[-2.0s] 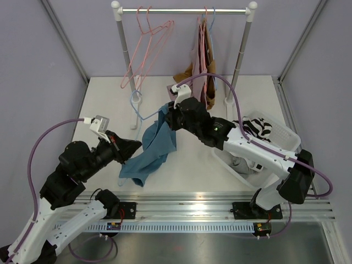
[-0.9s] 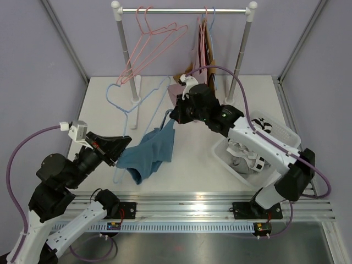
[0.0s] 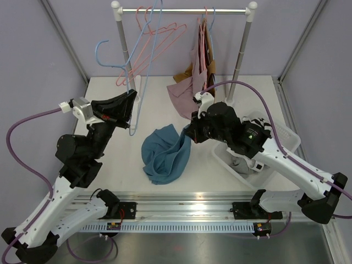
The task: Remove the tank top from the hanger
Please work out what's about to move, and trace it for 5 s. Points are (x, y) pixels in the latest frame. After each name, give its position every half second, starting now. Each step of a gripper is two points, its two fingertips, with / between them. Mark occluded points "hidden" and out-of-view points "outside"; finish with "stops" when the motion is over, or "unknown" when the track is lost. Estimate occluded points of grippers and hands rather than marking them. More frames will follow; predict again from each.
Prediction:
blue tank top: (166, 155) (171, 158) (171, 158) (171, 158) (171, 158) (171, 158) (171, 158) (171, 158) (171, 158) (171, 156) (196, 139)
light blue hanger: (137, 67) (140, 98) (151, 76) (159, 51) (157, 51) (159, 50) (158, 50) stops
robot's left gripper: (135, 90)/(135, 90) (138, 107)/(138, 107) (149, 79)/(149, 79) (160, 55)/(161, 55) (157, 55)/(157, 55) (147, 65)/(159, 64) (115, 96)/(136, 94) (99, 133)/(121, 131) (99, 138)/(121, 135) stops
robot's right gripper: (186, 132)/(186, 132) (179, 147)/(196, 139) (185, 151)/(200, 142) (185, 154)/(199, 145) (182, 158)/(196, 149) (178, 154)/(194, 146) (176, 154)/(192, 147) (175, 148)/(193, 143) (165, 169)/(181, 160) (174, 159)/(174, 159) (198, 129)/(198, 129)

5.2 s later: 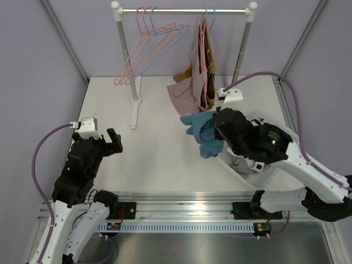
blue tank top: (207, 132) (231, 139) (250, 149) (255, 149) stops
mauve tank top: (191, 86) (191, 86) (191, 86) (191, 86) (191, 86) (191, 86) (191, 85) (191, 85) (192, 82) (191, 91) (186, 131)
pink hanger: (203, 51) (203, 51) (203, 51) (203, 51) (203, 51) (203, 51) (204, 50) (204, 49) (204, 46) (199, 58) (191, 103)
robot's left gripper: (97, 138)/(119, 135) (94, 139)/(116, 135) (94, 139)/(116, 135) (93, 139)/(115, 134) (97, 139)/(119, 134) (101, 138)/(122, 135) (102, 138)/(123, 135) (103, 138)/(124, 135) (103, 138)/(124, 135) (107, 135)/(128, 134) (115, 105)/(135, 109)
robot's right gripper: (217, 122)/(217, 122) (262, 126)/(262, 126) (250, 148)/(251, 148) (258, 116)/(276, 129) (222, 83)/(236, 88) (201, 59)/(211, 59) (204, 57)/(209, 56) (203, 58)/(203, 58) (203, 54)/(203, 54) (199, 69)/(199, 69) (194, 114)/(195, 114)

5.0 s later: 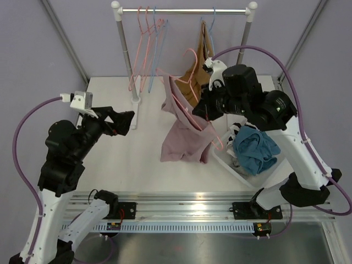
mauve tank top: (186, 130) (185, 142) (185, 145) (183, 146) (180, 144) (170, 144) (172, 155) (169, 161) (162, 163) stops
pink hanger: (191, 102) (189, 115) (189, 116) (187, 119) (185, 123) (183, 128) (177, 121) (183, 86) (202, 83) (201, 50) (200, 48)
robot's left gripper: (113, 107)/(134, 111) (143, 99)/(162, 108) (142, 97)/(158, 103) (142, 96)/(160, 103) (147, 96)/(147, 96) (116, 99)/(116, 99) (126, 119)/(126, 119) (131, 131)/(131, 131) (124, 138)/(140, 139) (114, 138)/(134, 138) (114, 138)/(134, 138)
robot's right gripper: (194, 111)/(194, 111) (189, 126)/(189, 126) (192, 129)/(192, 129) (190, 130)/(190, 130) (190, 130)/(190, 130) (194, 144)/(194, 144) (190, 140)/(190, 140) (183, 109)/(183, 109) (202, 98)/(202, 98) (195, 58)/(195, 58) (197, 57)/(197, 57)

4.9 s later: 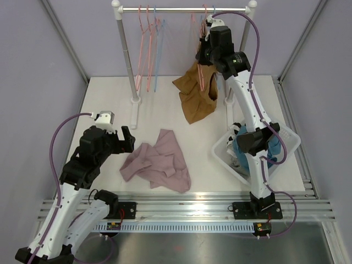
mauve tank top: (159, 164) (159, 164) (159, 164) (161, 164) (170, 162) (197, 158) (240, 146) (252, 145) (255, 145) stops
robot's left gripper: (114, 138)/(134, 138) (114, 138)/(134, 138) (129, 144)/(149, 144) (152, 164)/(171, 167) (169, 164)/(170, 164) (199, 150)/(200, 151) (253, 131)/(254, 132) (254, 145)/(255, 145) (250, 141)/(264, 149) (220, 120)/(239, 131) (155, 122)/(177, 126)
robot's right gripper: (197, 57)/(197, 57) (185, 69)/(197, 68) (193, 98)/(213, 92) (219, 149)/(232, 135) (226, 159)/(236, 142) (253, 144)/(268, 134) (306, 143)/(320, 136) (286, 145)/(305, 140) (272, 145)/(292, 141) (268, 132)/(290, 130) (227, 98)/(249, 96)

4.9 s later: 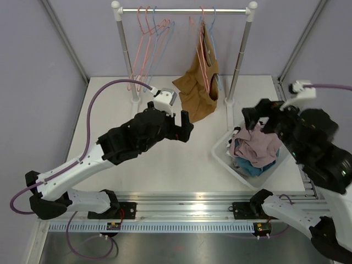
brown tank top: (199, 84) (199, 84) (199, 84) (198, 83) (207, 87) (216, 112) (223, 137) (212, 145) (203, 142) (193, 144) (182, 151)
light blue hanger: (212, 50) (212, 50) (210, 49) (209, 46) (224, 50) (231, 82) (233, 113) (215, 121) (209, 123) (197, 114) (178, 94)
robot's left gripper: (170, 118)/(192, 125) (130, 139)/(151, 145) (125, 145)/(145, 152) (126, 145)/(147, 152) (124, 143)/(145, 149) (120, 125)/(142, 130) (133, 100)/(155, 110) (165, 100)/(186, 113) (168, 100)/(170, 101) (126, 100)/(126, 100) (130, 112)/(130, 112)
robot's right gripper: (243, 108)/(268, 107) (214, 60)/(232, 58) (209, 51)/(213, 50) (209, 48)/(209, 48) (224, 44)/(224, 44) (241, 70)/(241, 70) (238, 113)/(238, 113) (218, 121)/(218, 121) (218, 122)/(218, 122) (206, 132)/(206, 132) (200, 128)/(200, 128)

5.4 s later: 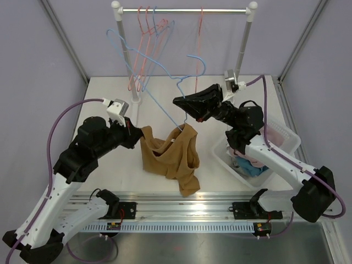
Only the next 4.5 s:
brown tank top: (173, 157) (180, 155) (181, 156) (175, 161) (170, 164) (168, 164) (167, 164) (168, 165) (170, 165) (178, 163)
light blue hanger: (161, 77) (211, 70) (210, 67) (236, 64) (238, 68) (225, 59) (221, 49) stops
robot's left gripper: (144, 131)/(144, 131) (142, 143)/(142, 143) (143, 143)/(143, 143) (139, 147)/(139, 147) (132, 145)/(132, 145) (121, 143)/(140, 146) (121, 143)/(141, 146) (131, 147)/(150, 148) (157, 160)/(176, 164) (177, 166)/(177, 166)
robot's right gripper: (175, 99)/(175, 99) (228, 98)/(228, 98) (207, 90)/(207, 90) (214, 77)/(214, 77) (226, 92)/(226, 92) (223, 50)/(223, 50) (216, 53)/(216, 53) (213, 56)/(233, 57) (229, 116)/(247, 112) (230, 141)/(244, 131)

